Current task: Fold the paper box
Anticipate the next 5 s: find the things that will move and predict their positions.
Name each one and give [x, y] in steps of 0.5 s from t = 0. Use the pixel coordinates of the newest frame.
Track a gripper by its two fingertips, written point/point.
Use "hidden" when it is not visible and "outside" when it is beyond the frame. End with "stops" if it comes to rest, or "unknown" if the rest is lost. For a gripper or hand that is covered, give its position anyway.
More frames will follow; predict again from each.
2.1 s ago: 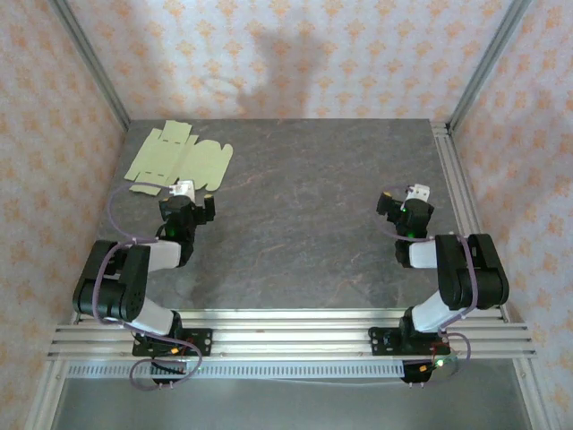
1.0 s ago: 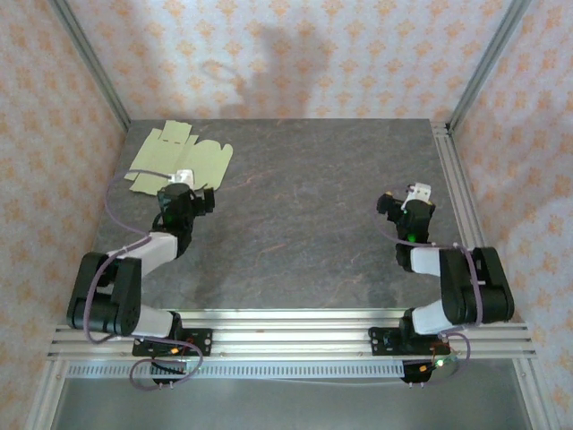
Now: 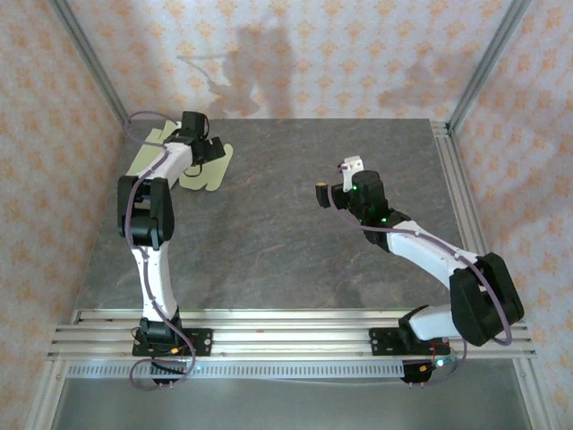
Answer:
light green paper box blank: [178, 159] [184, 161] [224, 187] [226, 190] [226, 190] [226, 190] [249, 212] [253, 217] [253, 217] [257, 215] [261, 214]
robot's left gripper: [188, 161]/[215, 151] [206, 180]/[232, 172] [245, 203]/[274, 200] [219, 199]/[249, 188] [195, 201]/[215, 184] [212, 201]/[226, 193] [237, 222]/[253, 219] [221, 213]/[234, 208] [212, 240]/[221, 237] [214, 236]/[222, 233] [216, 235]/[224, 231]
robot's right gripper: [322, 184]/[353, 176] [328, 187]/[359, 180] [336, 179]/[368, 178] [326, 172]/[356, 172] [309, 176]/[338, 174] [312, 177]/[342, 176] [312, 176]/[340, 175] [295, 178]/[316, 177] [290, 184]/[309, 185] [286, 193]/[301, 195] [290, 205]/[302, 206]

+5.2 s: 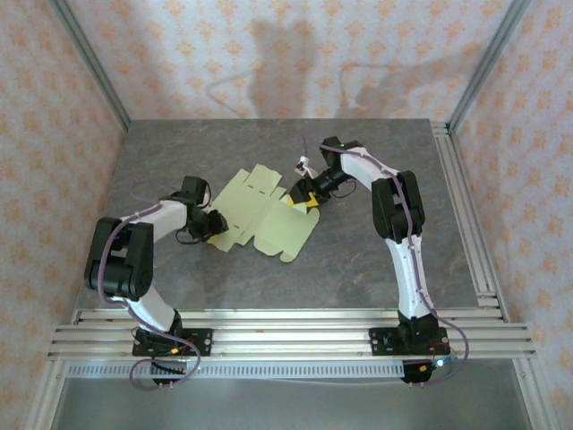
light green paper box blank: [263, 213] [274, 193] [285, 175] [294, 170] [303, 165] [309, 162] [307, 164] [304, 174] [298, 195] [293, 216] [291, 219]
robot's left gripper: [216, 234]/[224, 230] [214, 231]/[229, 224] [211, 212]/[234, 193] [232, 208]/[242, 182] [254, 198]/[256, 172] [272, 192]/[271, 175] [277, 182]/[277, 179] [277, 191]/[277, 190] [263, 199]/[263, 198] [246, 212]/[246, 212] [244, 215]/[245, 214]
robot's right gripper: [289, 205]/[299, 207] [298, 206]/[298, 206] [319, 184]/[319, 184] [323, 187]/[323, 187] [317, 177]/[317, 177] [316, 175]/[316, 175] [315, 174]/[315, 174] [319, 172]/[329, 189] [351, 176]/[366, 191] [336, 180]/[354, 186] [327, 200]/[340, 205]

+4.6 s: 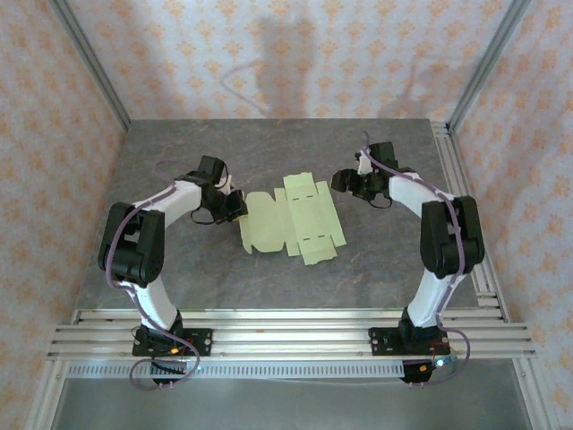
robot's left gripper: [246, 214]/[246, 214] [244, 214]/[244, 214] [242, 215]/[243, 214] [228, 217]/[246, 208] [246, 211]/[268, 202] [273, 222]/[282, 217] [274, 224]/[283, 218] [273, 226]/[281, 221] stops
robot's right gripper: [333, 185]/[349, 190] [327, 205]/[339, 210] [323, 214]/[330, 217] [330, 215]/[330, 215] [332, 214]/[332, 214] [332, 210]/[332, 210] [331, 212]/[333, 210] [333, 194]/[348, 194] [330, 206]/[336, 207] [321, 213]/[327, 213] [322, 213]/[329, 214]

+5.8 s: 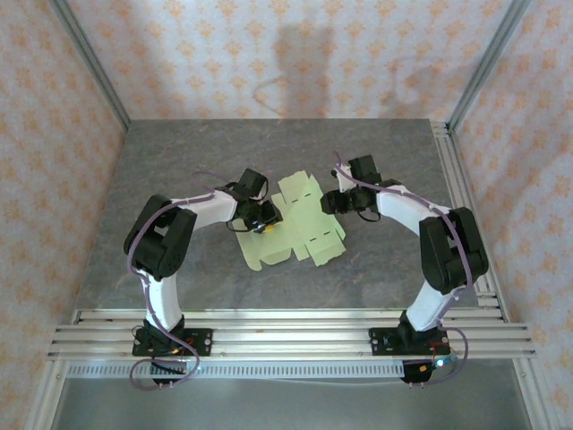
light green paper box blank: [290, 224] [290, 224] [290, 224] [286, 226] [280, 230] [279, 231] [278, 231] [278, 230] [278, 229] stops
robot's left gripper: [273, 226]/[279, 222] [273, 226]/[279, 222] [273, 226]/[279, 222] [272, 226]/[280, 221] [270, 200]/[291, 189] [278, 165]/[304, 160] [286, 174]/[304, 173] [287, 182]/[301, 180] [291, 190]/[302, 188] [297, 189]/[302, 187] [296, 189]/[305, 187]
robot's right gripper: [324, 205]/[337, 203] [328, 214]/[335, 213] [329, 213]/[334, 212] [330, 213]/[331, 213] [320, 214]/[320, 214] [313, 210]/[313, 210] stops

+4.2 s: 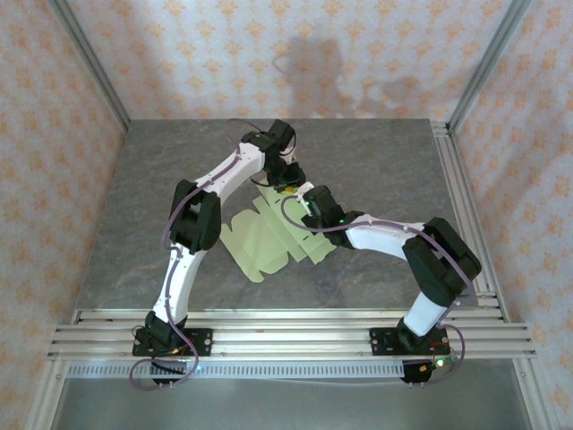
robot's left gripper: [294, 190]/[302, 188] [296, 189]/[303, 187] [298, 189]/[303, 187] [294, 189]/[305, 186] [249, 178]/[279, 171] [231, 194]/[245, 189] [238, 200]/[252, 197] [249, 209]/[263, 206] [248, 212]/[262, 208] [221, 193]/[239, 188] [220, 204]/[238, 198]

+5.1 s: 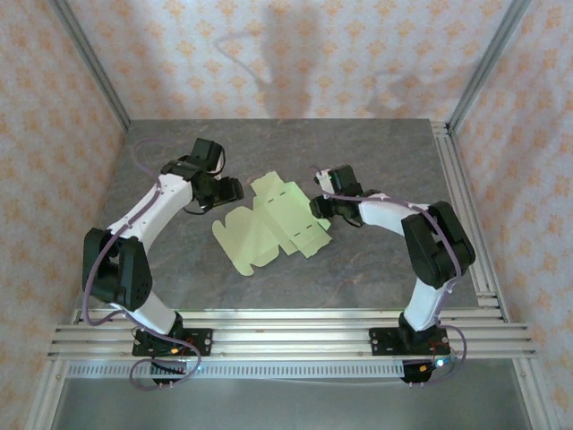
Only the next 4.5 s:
light green paper box blank: [272, 223] [272, 223] [271, 219] [273, 219] [277, 214] stops
robot's left gripper: [220, 202]/[238, 196] [220, 201]/[238, 195] [221, 201]/[239, 195] [210, 197]/[234, 187] [203, 189]/[227, 177] [205, 184]/[229, 171] [211, 176]/[234, 164] [226, 163]/[244, 155] [242, 166]/[258, 160] [254, 178]/[269, 175]
robot's right gripper: [314, 207]/[324, 203] [309, 209]/[316, 207] [311, 210]/[311, 210] [312, 205]/[312, 205] [315, 194]/[316, 194] [311, 192]/[311, 192] stops

